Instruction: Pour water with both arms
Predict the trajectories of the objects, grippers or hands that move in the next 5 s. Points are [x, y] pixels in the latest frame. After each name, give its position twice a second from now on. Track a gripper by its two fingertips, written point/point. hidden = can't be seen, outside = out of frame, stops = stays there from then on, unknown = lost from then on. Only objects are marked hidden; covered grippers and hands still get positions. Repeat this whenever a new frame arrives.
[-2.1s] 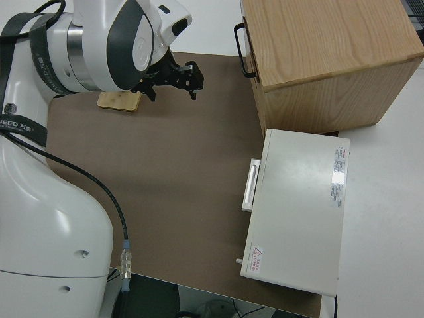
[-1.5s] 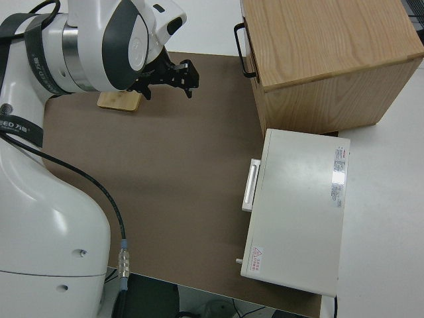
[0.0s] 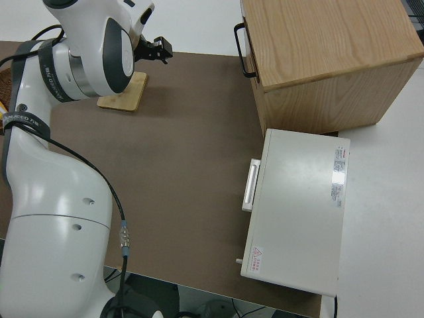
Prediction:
black robot gripper: [166, 64]/[129, 66] [154, 60]/[119, 65] [141, 57]/[110, 64] [130, 54]/[101, 63] [127, 55]/[100, 63] [125, 55]/[99, 64] [123, 55]/[98, 65] [124, 57]/[99, 66] [124, 58]/[100, 67] stops

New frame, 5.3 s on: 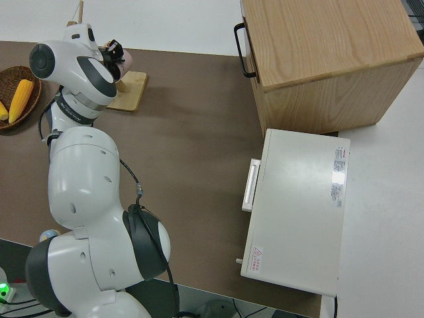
pink mug: [117, 66] [117, 66] [116, 66] [116, 67] [115, 67] [115, 67] [115, 67] [116, 66] [117, 65] [118, 64] [126, 65]
black robot gripper: [125, 60]/[101, 69] [125, 61]/[102, 69] [125, 61]/[104, 68] [124, 60]/[113, 64] [124, 60]/[117, 62] [124, 59]/[117, 62] [123, 59]/[117, 62] [124, 58]/[118, 61] [126, 57]/[120, 60] [127, 56]/[121, 59] [134, 57]/[128, 59]

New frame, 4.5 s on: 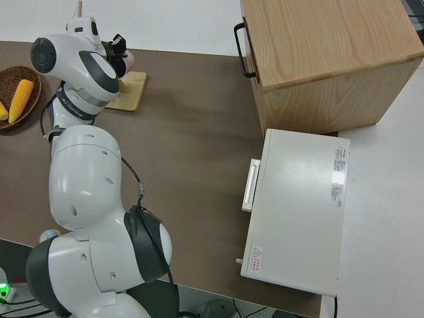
pink mug: [119, 64] [127, 65] [134, 66] [142, 67] [138, 82] [134, 96] [122, 107] [88, 109] [55, 111] [36, 111] [28, 111]
black robot gripper: [127, 56]/[121, 59] [135, 57]/[129, 59] [143, 57]/[136, 60] [150, 59]/[143, 61] [148, 75]/[141, 77] [146, 92]/[139, 93] [135, 106]/[128, 105] [100, 112]/[94, 110] [64, 118]/[59, 115] [44, 120]/[39, 117] [34, 119]/[29, 116]

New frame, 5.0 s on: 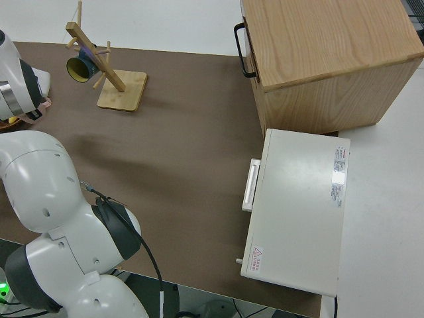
pink mug: [28, 111] [32, 115] [37, 118] [39, 121] [36, 123] stops
black robot gripper: [34, 119]/[29, 116] [38, 122]/[33, 119] [42, 125]/[37, 121] [44, 127]/[38, 124] [41, 129]/[36, 126] [41, 131]/[33, 126] [43, 132]/[31, 125] [45, 134]/[29, 124] [49, 128]/[27, 117] [54, 121]/[25, 108] [92, 112]/[60, 104]

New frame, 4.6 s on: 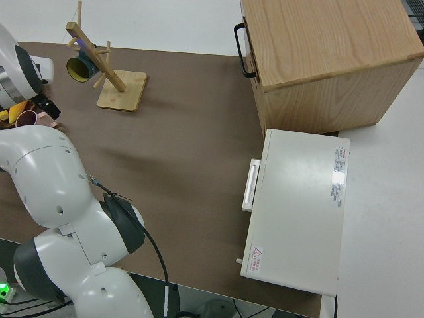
black robot gripper: [55, 119]/[25, 107] [102, 110]/[69, 103] [148, 100]/[114, 99] [183, 96]/[147, 99] [195, 102]/[155, 105] stops

